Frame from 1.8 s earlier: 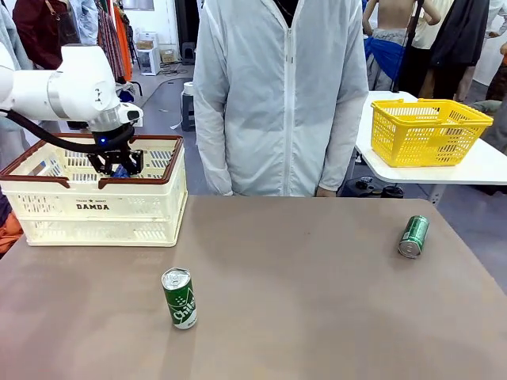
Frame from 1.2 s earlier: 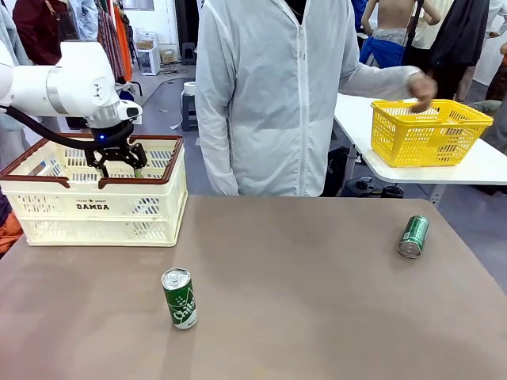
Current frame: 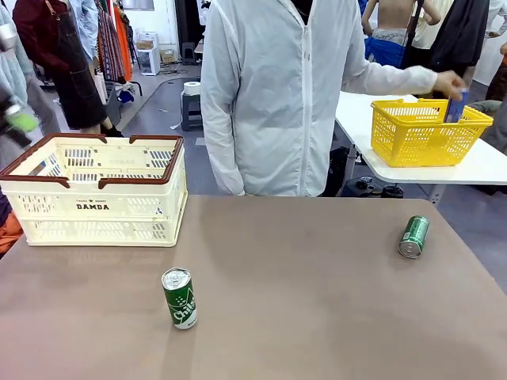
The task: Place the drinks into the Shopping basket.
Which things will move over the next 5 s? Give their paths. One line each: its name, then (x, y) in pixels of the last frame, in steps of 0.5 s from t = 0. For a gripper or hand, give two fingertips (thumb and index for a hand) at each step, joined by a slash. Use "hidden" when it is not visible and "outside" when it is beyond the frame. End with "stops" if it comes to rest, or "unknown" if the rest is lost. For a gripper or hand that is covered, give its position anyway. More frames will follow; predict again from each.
blue drink can: (455, 110) (432, 82) (324, 126) (286, 119) (284, 127) (266, 140) (207, 162) (133, 220) (89, 255) stops
hand on the left: outside (264, 199)/(260, 209) (311, 122)/(312, 135) (287, 119)/(294, 128) (282, 115)/(287, 126) (266, 115)/(260, 134) (212, 138)/(194, 153) (142, 203)/(116, 212) (141, 207)/(117, 218) (223, 149)/(213, 169) (222, 201)/(215, 211)
hand on the right: (459, 97)/(466, 89) (432, 65)/(450, 60) (327, 99)/(334, 116) (296, 106)/(297, 132) (292, 126)/(279, 146) (303, 164)/(298, 179) (317, 202)/(322, 213) (315, 202)/(320, 212) (311, 204)/(316, 214) (303, 206)/(308, 216) (292, 202)/(298, 213)
robot's left gripper: (41, 127)/(34, 140) outside outside outside outside outside (97, 236)/(89, 227) outside outside outside outside

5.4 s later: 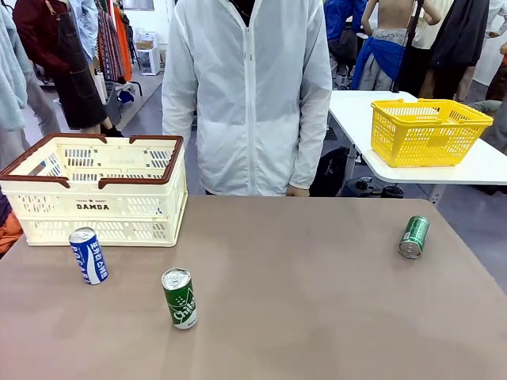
green soda can: (180, 298) (180, 298) (180, 298) (180, 298) (180, 298) (180, 298) (180, 298) (180, 298) (180, 295) (170, 280) (141, 253)
hand on the right: (287, 201)/(293, 211) (293, 200)/(299, 211) (300, 200)/(305, 210) (304, 200)/(309, 210) (304, 202)/(310, 212) (305, 204)/(311, 214) outside outside outside (324, 205)/(330, 215) (324, 205)/(330, 215)
robot's left gripper: outside (71, 286)/(50, 280) (159, 295)/(128, 278) (176, 275)/(137, 269) (204, 262)/(158, 264) (190, 268)/(144, 269) (196, 279)/(151, 281) (198, 290)/(158, 292) (194, 292)/(167, 293) (192, 267)/(164, 267) (156, 238)/(125, 230)

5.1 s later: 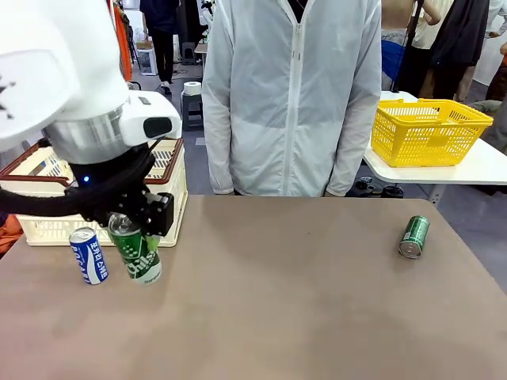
green soda can: (135, 248) (132, 241) (73, 116) (86, 112) (93, 120) (102, 145) (116, 184) (129, 201) (133, 205) stops
hand on the right: (324, 205)/(330, 215) (325, 205)/(330, 215) (325, 205)/(330, 215) (325, 205)/(330, 215) (325, 205)/(330, 215) (324, 205)/(329, 215) (322, 205)/(328, 215) (320, 205)/(325, 215) (316, 205)/(321, 215) (311, 204)/(317, 215) (310, 203)/(315, 214)
robot's left gripper: (154, 244)/(122, 236) (152, 240)/(120, 233) (88, 113)/(61, 109) (98, 108)/(76, 106) (103, 113)/(81, 110) (121, 150)/(102, 147) (126, 179)/(108, 176) (128, 185)/(111, 183) (133, 179)/(105, 175) (120, 147)/(90, 149) outside

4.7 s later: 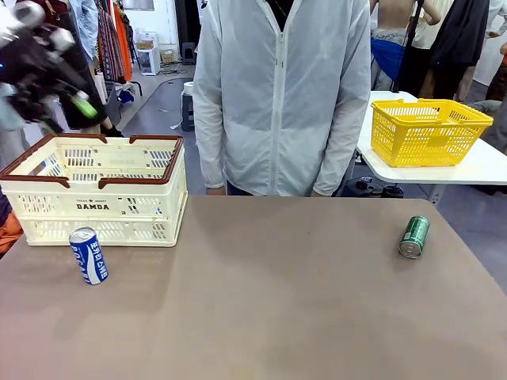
robot's left gripper: (91, 116)/(63, 133) outside outside outside stops
robot's right gripper: outside outside outside outside outside outside (439, 243)/(414, 226) (487, 229)/(445, 228) (491, 223)/(450, 220) (468, 215)/(432, 212) (447, 217)/(414, 213)

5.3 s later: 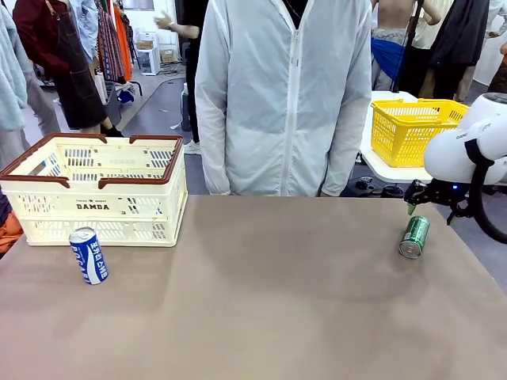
green soda can: (414, 237) (414, 237) (414, 237) (414, 237) (415, 236) (415, 229) (408, 213) (390, 232) (323, 239) (262, 249) (242, 266)
robot's right gripper: (447, 222)/(412, 211) (440, 227)/(408, 210) (435, 231)/(404, 214) (429, 243)/(398, 227) (423, 244)/(403, 234) (422, 241)/(405, 234) (407, 228)/(388, 223) (406, 239)/(387, 235) (366, 242)/(346, 236) (264, 256)/(246, 251) (247, 275)/(230, 272)

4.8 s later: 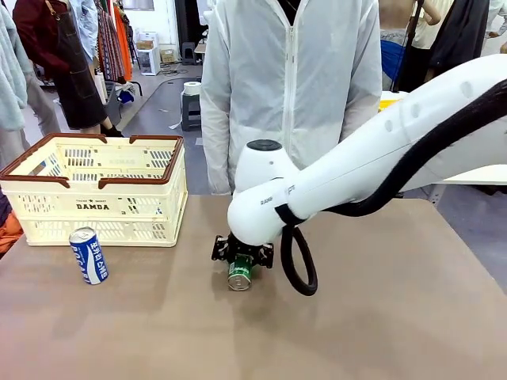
hand on the left: outside outside outside outside outside (228, 204)/(222, 215) (223, 195)/(217, 203) outside outside outside outside
robot's left gripper: outside outside outside outside outside outside outside outside outside (184, 152)/(153, 180) (236, 222)/(198, 226)
robot's right gripper: (249, 272)/(232, 269) (247, 276)/(230, 274) (253, 275)/(226, 271) (257, 266)/(221, 262) (298, 237)/(258, 229) (464, 222)/(448, 185) (503, 210)/outside (505, 212)/outside stops

